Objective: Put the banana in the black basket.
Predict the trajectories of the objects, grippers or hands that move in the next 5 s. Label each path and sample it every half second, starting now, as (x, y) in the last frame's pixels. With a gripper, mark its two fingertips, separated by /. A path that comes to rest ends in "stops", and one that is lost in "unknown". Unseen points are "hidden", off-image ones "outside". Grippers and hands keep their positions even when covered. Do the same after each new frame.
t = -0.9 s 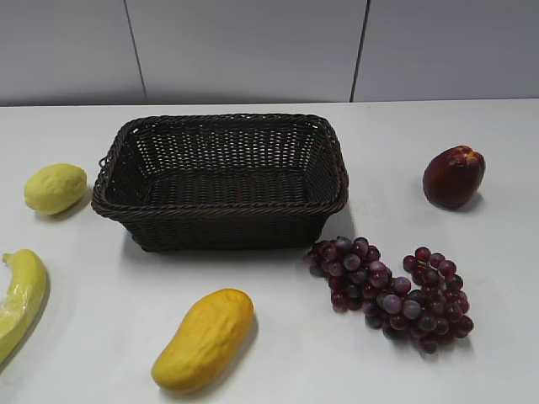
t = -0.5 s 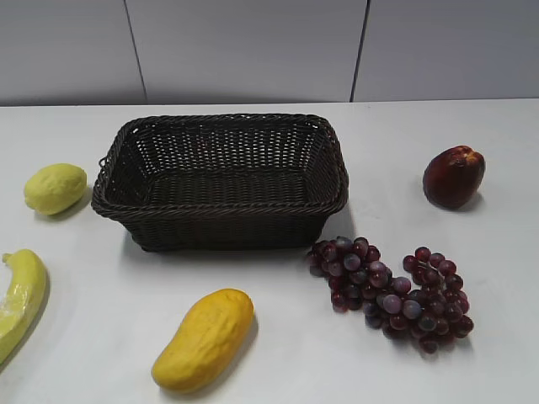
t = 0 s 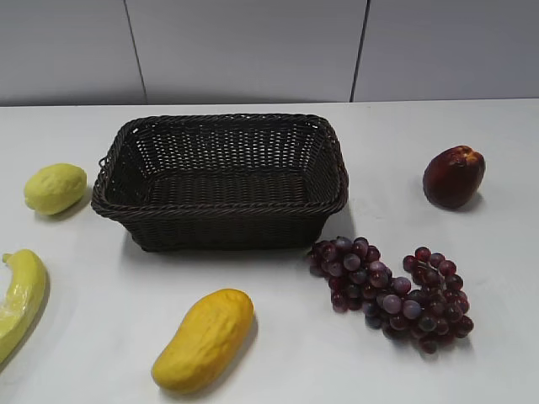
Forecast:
yellow banana: (19, 305) (19, 305) (19, 305) (19, 305) (18, 305) (15, 304) (8, 301) (4, 202) (58, 91) (159, 83) (240, 135)
robot's left gripper: outside outside outside outside outside/(32, 301) outside/(41, 310) outside/(28, 315) outside (26, 31)/(61, 24) (175, 49)/(208, 54) (217, 89)/(251, 108)

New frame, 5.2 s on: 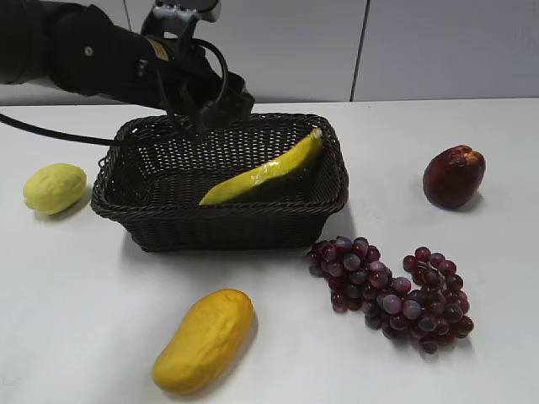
yellow banana: (268, 171) (249, 196) stops
robot's left gripper: (213, 87)/(255, 110) (176, 94)/(217, 118) (23, 134)/(69, 151) outside outside outside stops

